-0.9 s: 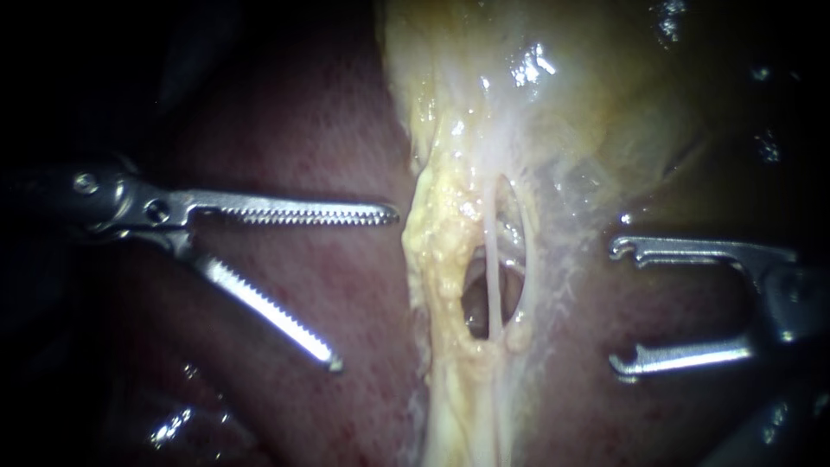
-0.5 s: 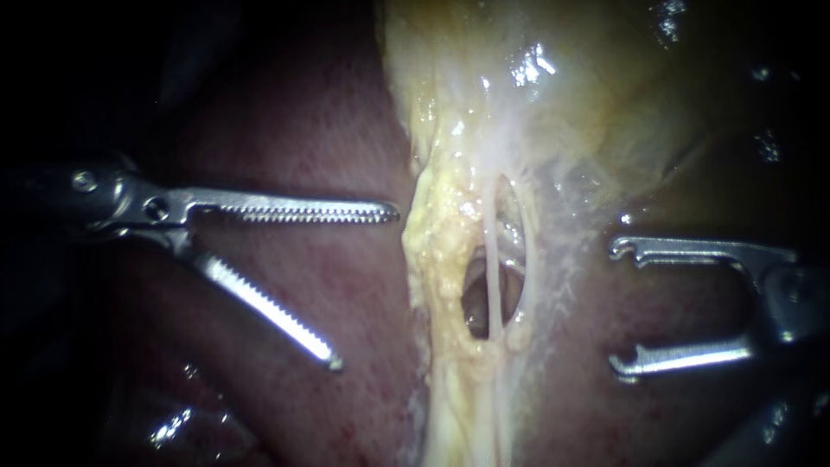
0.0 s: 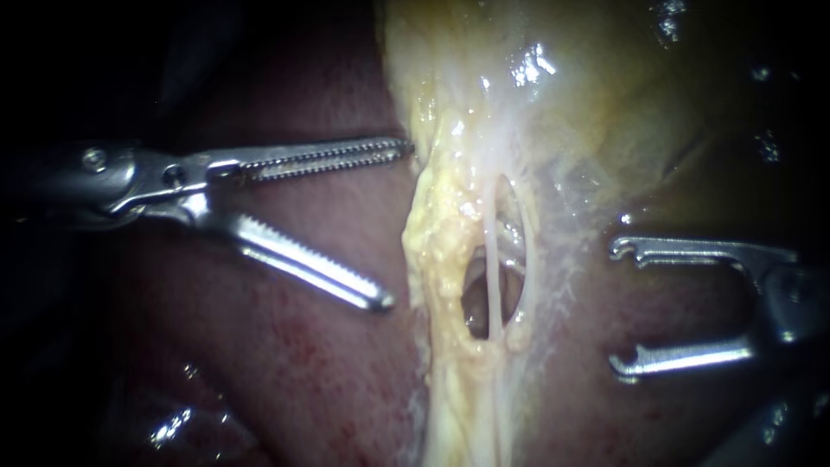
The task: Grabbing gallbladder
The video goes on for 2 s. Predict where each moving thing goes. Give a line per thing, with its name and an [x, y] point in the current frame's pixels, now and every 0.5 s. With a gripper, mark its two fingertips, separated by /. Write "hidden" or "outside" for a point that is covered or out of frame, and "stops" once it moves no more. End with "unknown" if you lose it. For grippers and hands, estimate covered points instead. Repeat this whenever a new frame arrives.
left gripper: [411, 148]/[390, 304] [427, 131]/[440, 248] [435, 143]/[442, 222] [443, 155]/[444, 196] [447, 162]/[445, 180]

